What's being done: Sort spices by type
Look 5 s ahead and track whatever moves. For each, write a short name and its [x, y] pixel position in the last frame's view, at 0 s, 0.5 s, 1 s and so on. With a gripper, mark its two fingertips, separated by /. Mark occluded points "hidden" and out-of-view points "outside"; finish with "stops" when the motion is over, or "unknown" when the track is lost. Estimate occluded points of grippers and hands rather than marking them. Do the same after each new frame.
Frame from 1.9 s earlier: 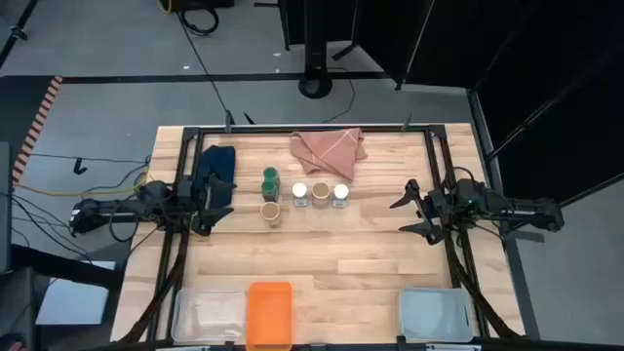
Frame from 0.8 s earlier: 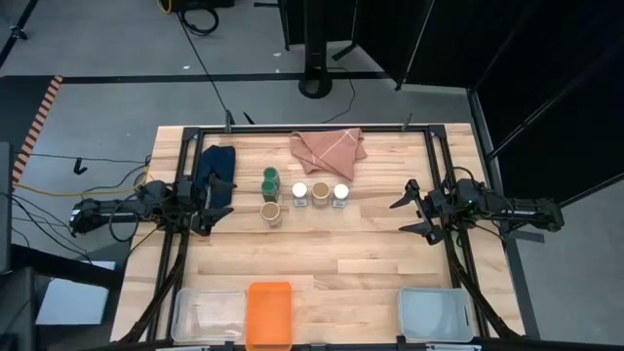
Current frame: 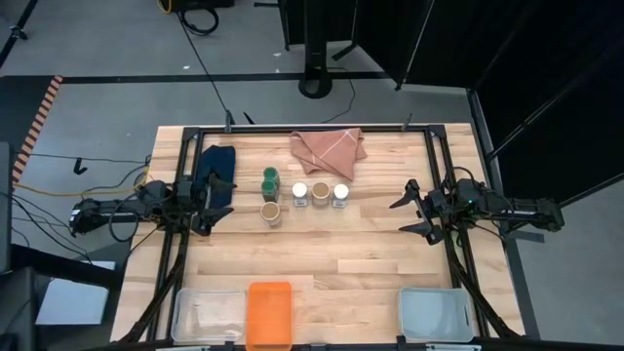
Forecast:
robot's left gripper: [237, 188]/[232, 211] [237, 188]/[233, 211] [237, 188]/[233, 211] [236, 188]/[232, 210] [236, 190]/[224, 205] [219, 167]/[205, 179] [211, 163]/[195, 175] [211, 160]/[197, 171] [204, 155]/[186, 165] [205, 157]/[188, 167] [211, 160]/[195, 170]
robot's right gripper: [398, 228]/[389, 207] [398, 228]/[389, 207] [398, 228]/[389, 207] [398, 228]/[389, 207] [397, 227]/[389, 206] [394, 204]/[391, 185] [430, 173]/[416, 161] [436, 162]/[423, 152] [457, 140]/[450, 126] [383, 145]/[389, 125] [339, 173]/[346, 153]

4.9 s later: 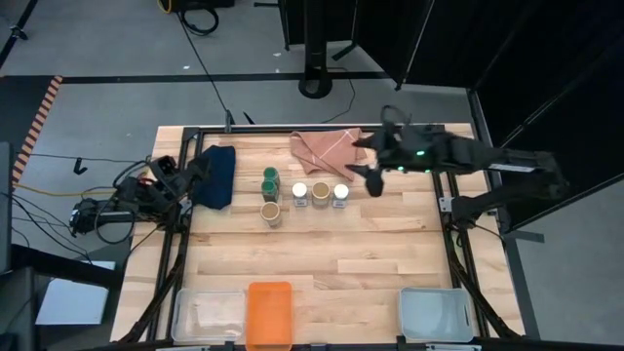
white-lidded spice jar: [340, 196] [340, 196] hidden hidden hidden [330, 212] [314, 233] [286, 260] [271, 279] [269, 289] [272, 290]
robot's left gripper: [210, 159]/[193, 170] [214, 161]/[199, 171] [217, 163]/[202, 172] [217, 163]/[202, 172] [217, 163]/[203, 173] [217, 163]/[203, 173] [217, 163]/[203, 173] [219, 162]/[205, 171] [221, 170]/[204, 178] [222, 175]/[204, 184] [223, 176]/[205, 185]
robot's right gripper: [343, 167]/[350, 147] [335, 192]/[341, 173] [336, 202]/[340, 183] [338, 201]/[342, 184] [340, 198]/[343, 186] [336, 207]/[339, 194] [313, 241]/[312, 226] [290, 264]/[285, 249] [272, 287]/[269, 272] [271, 290]/[269, 274] [274, 297]/[272, 281]

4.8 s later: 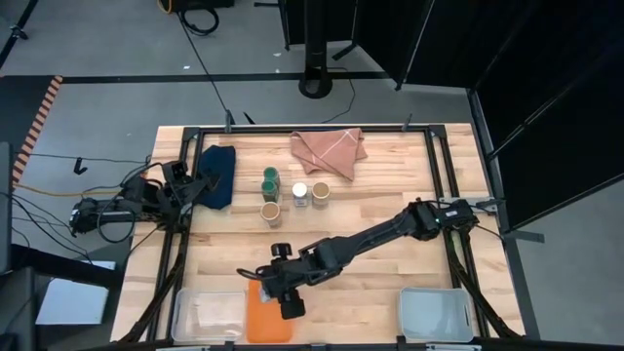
robot's left gripper: [222, 175]/[204, 184] [223, 176]/[206, 185] [228, 179]/[212, 187] [230, 180]/[215, 188] [234, 184]/[223, 192] [246, 190]/[245, 206] [266, 203]/[269, 222] [269, 200]/[274, 220] [273, 205]/[278, 224] [274, 206]/[278, 221] [279, 208]/[283, 224]
robot's right gripper: [271, 296]/[269, 281] [278, 297]/[275, 281] [280, 296]/[279, 281] [276, 298]/[275, 277] [271, 287]/[269, 266] [289, 239]/[289, 216] [308, 224]/[309, 201] [312, 225]/[313, 203] stops

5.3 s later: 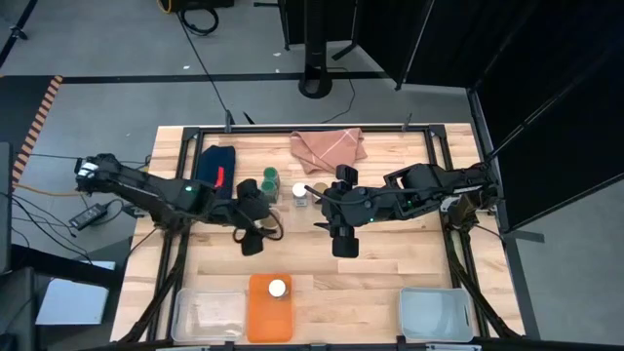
tan-lidded spice jar: [270, 220] [242, 250] [217, 276] [210, 290] [210, 298] [220, 297] [217, 296] [204, 294] [199, 295] [200, 298] [199, 301]
robot's left gripper: [274, 212]/[275, 231] [243, 238]/[243, 259] [215, 264]/[216, 285] [206, 286]/[211, 307] [207, 287]/[216, 304] [216, 287]/[226, 302] [218, 287]/[228, 303] [191, 287]/[204, 299] [191, 287]/[204, 300] [192, 290]/[206, 304] [190, 293]/[205, 309]
robot's right gripper: [316, 225]/[318, 204] [318, 224]/[319, 204] [316, 221]/[318, 201] [315, 221]/[317, 200] [313, 221]/[315, 200] [314, 221]/[316, 200] [314, 220]/[316, 200] [314, 220]/[316, 199] [313, 213]/[315, 193] stops

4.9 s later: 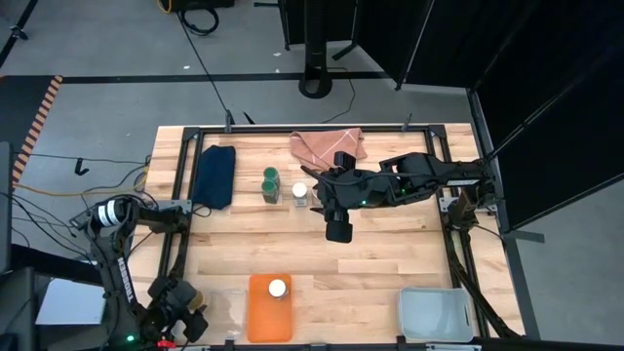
robot's left gripper: [190, 292]/[205, 308] [184, 291]/[198, 310] [216, 264]/[229, 285] [228, 234]/[241, 256] [224, 201]/[236, 223] [262, 166]/[273, 189] [312, 155]/[318, 178] [329, 175]/[332, 196] [328, 177]/[330, 197] [322, 178]/[324, 198] [321, 181]/[323, 200]
robot's right gripper: [312, 209]/[314, 189] [311, 210]/[314, 187] [320, 205]/[323, 183] [328, 193]/[333, 172] [321, 196]/[325, 171] [338, 183]/[341, 157] [368, 180]/[372, 152] [376, 182]/[379, 154] stops

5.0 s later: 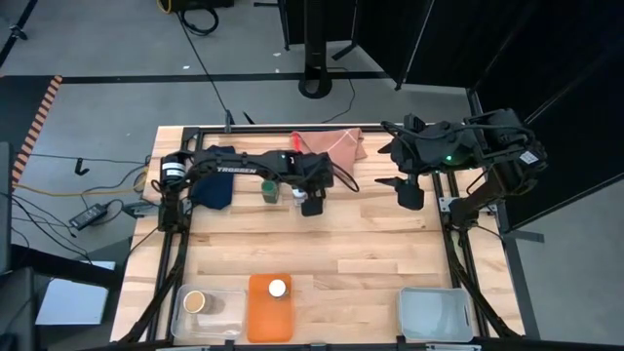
tan-lidded spice jar: hidden hidden hidden [327, 188] [332, 180] [329, 180] [322, 200] [316, 216] hidden hidden hidden
robot's left gripper: [321, 181]/[323, 200] [322, 183]/[324, 199] [321, 184]/[323, 200] [328, 176]/[331, 192] [332, 164]/[335, 182] [326, 166]/[328, 185] [326, 189]/[326, 209] [314, 212]/[312, 233] [301, 231]/[298, 253] [287, 240]/[286, 263] [269, 248]/[270, 271]

